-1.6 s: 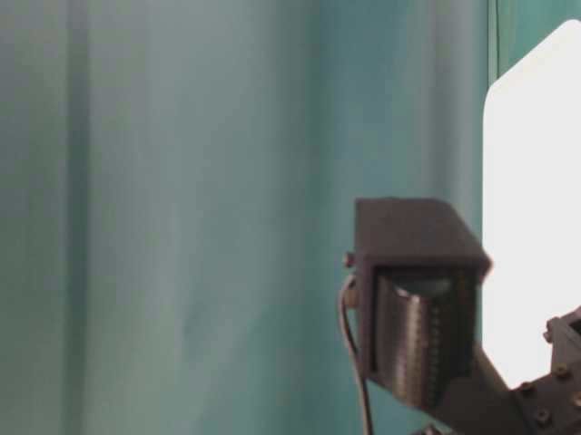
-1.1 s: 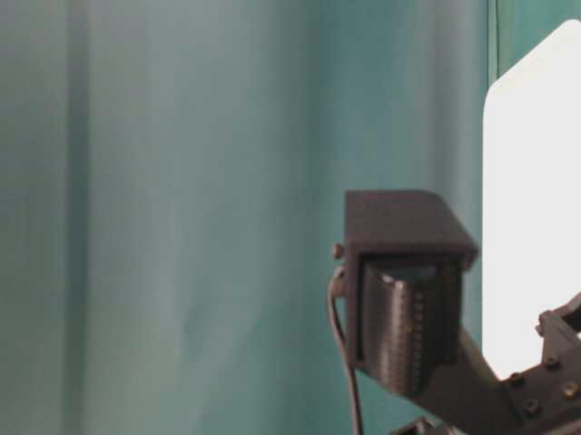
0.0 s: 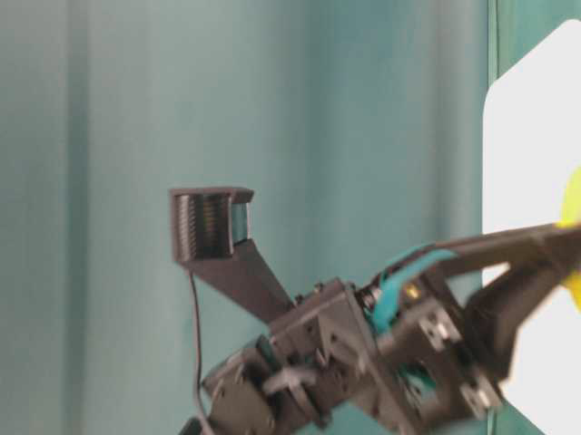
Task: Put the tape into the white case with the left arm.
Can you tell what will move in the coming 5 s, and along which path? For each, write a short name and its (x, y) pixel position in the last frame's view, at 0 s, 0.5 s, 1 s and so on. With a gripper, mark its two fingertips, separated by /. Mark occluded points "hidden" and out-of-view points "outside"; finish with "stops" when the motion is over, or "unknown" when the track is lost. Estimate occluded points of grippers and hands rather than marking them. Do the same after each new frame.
yellow tape roll: (577, 237) (508, 233) (511, 243) (541, 254) (561, 263) (567, 266) stops
black gripper: (579, 241)/(577, 232) (504, 238)/(502, 232) (503, 247)/(501, 243) (537, 257)/(534, 253) (548, 259)/(540, 253) (528, 328)/(518, 321) (495, 433)/(488, 429) outside outside outside outside

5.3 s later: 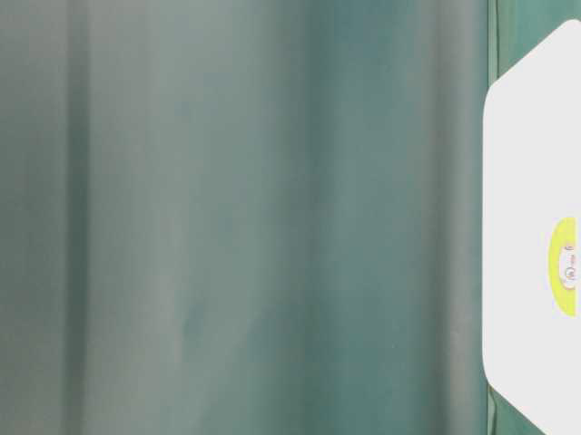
yellow tape roll: (567, 266) (567, 266) (567, 266) (567, 266) (567, 266) (567, 266) (567, 266) (567, 266) (567, 266) (567, 266) (566, 249)
white tape roll: hidden hidden hidden hidden hidden hidden hidden (557, 406) (546, 390) (536, 375) (562, 349)
black gripper: outside outside outside outside outside outside outside (553, 404)/(526, 391) (540, 386)/(521, 377) (526, 369)/(516, 362) (528, 361)/(519, 352)

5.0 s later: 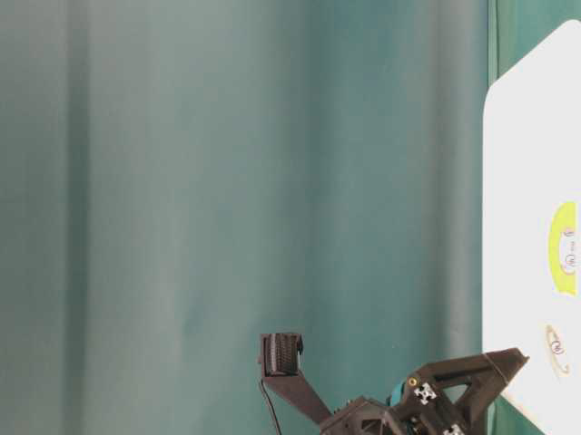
black gripper: (528, 359)/(519, 351) (512, 411)/(502, 403) outside outside outside outside outside outside outside (578, 429)/(561, 394) outside

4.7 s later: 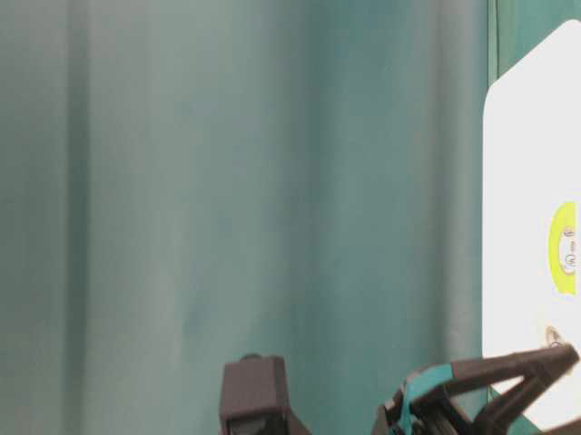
red tape roll: hidden hidden hidden hidden hidden hidden hidden (520, 271) (486, 243) (472, 231) (498, 224)
black gripper: (579, 417)/(578, 353) outside outside outside outside outside outside (510, 274)/(501, 266) (482, 248)/(476, 242) (471, 237)/(468, 232) (481, 232)/(476, 228)

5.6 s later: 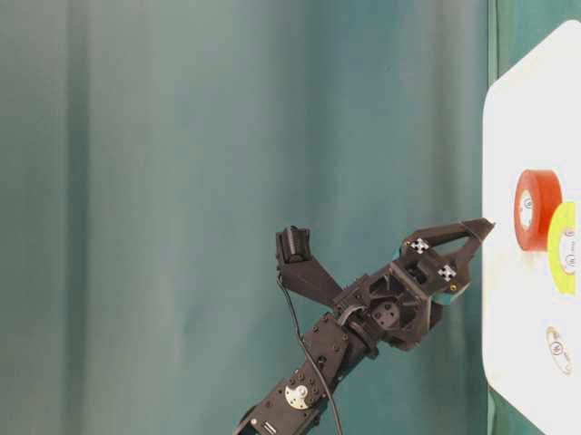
black gripper: (495, 224)/(486, 220) (488, 302)/(479, 296) (493, 397)/(484, 391) outside outside outside outside outside (579, 361)/(579, 326) outside outside

